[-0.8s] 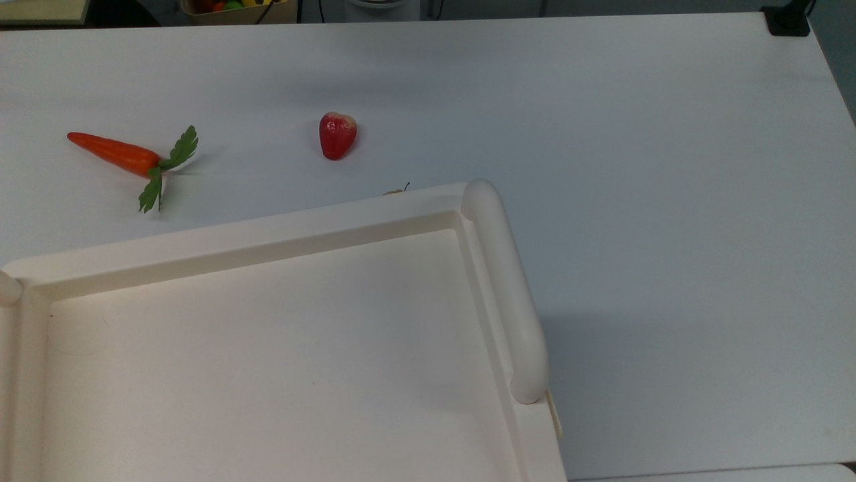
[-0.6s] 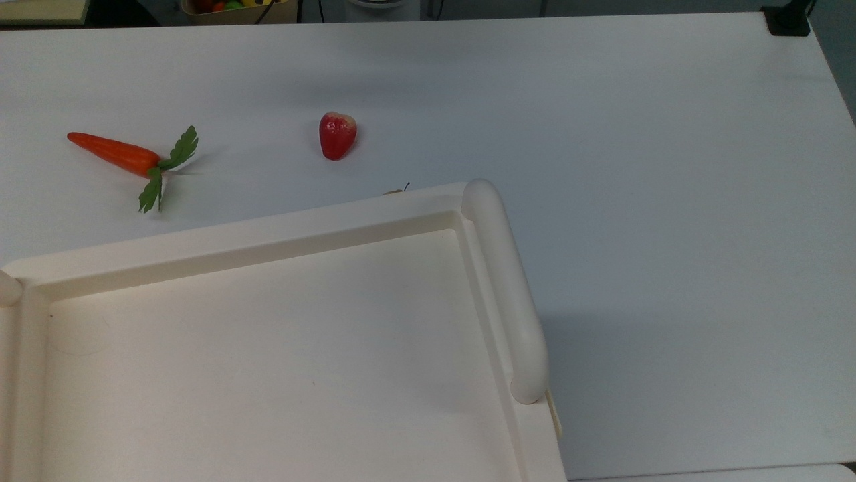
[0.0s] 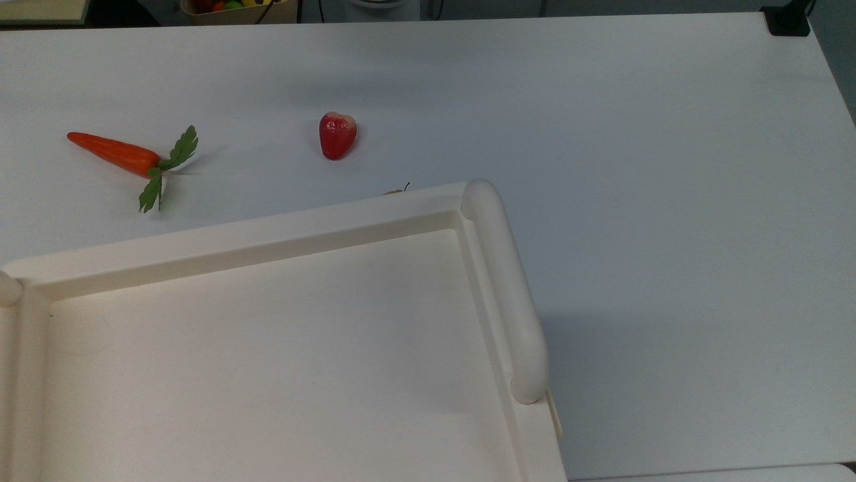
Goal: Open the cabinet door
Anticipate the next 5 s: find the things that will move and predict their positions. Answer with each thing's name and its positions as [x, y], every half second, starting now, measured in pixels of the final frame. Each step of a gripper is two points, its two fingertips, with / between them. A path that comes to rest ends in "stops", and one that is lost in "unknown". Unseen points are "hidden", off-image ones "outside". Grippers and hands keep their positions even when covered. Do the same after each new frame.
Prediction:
gripper: outside/[264, 2] outside outside/[279, 2] [212, 20]/[281, 28] [219, 46]/[288, 52] [257, 113]/[332, 115] [317, 186]/[397, 185] [334, 230]/[417, 232] [336, 241]/[419, 244] [384, 261]/[443, 262] [404, 269]/[422, 269]

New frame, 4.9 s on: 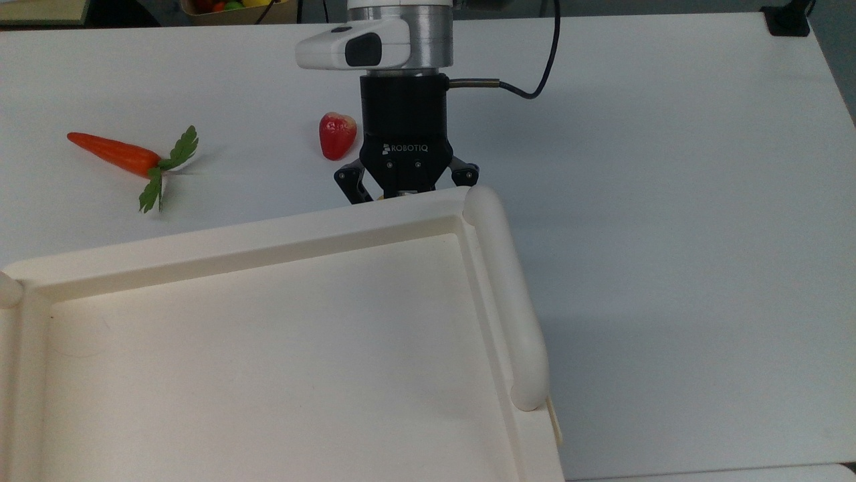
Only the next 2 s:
white cabinet door: hidden hidden [273, 224] [230, 201] [164, 180]
gripper: [404, 269]/[422, 269] [404, 264]/[421, 265] [385, 214]/[402, 214] [303, 129]/[311, 129] [189, 71]/[241, 81]

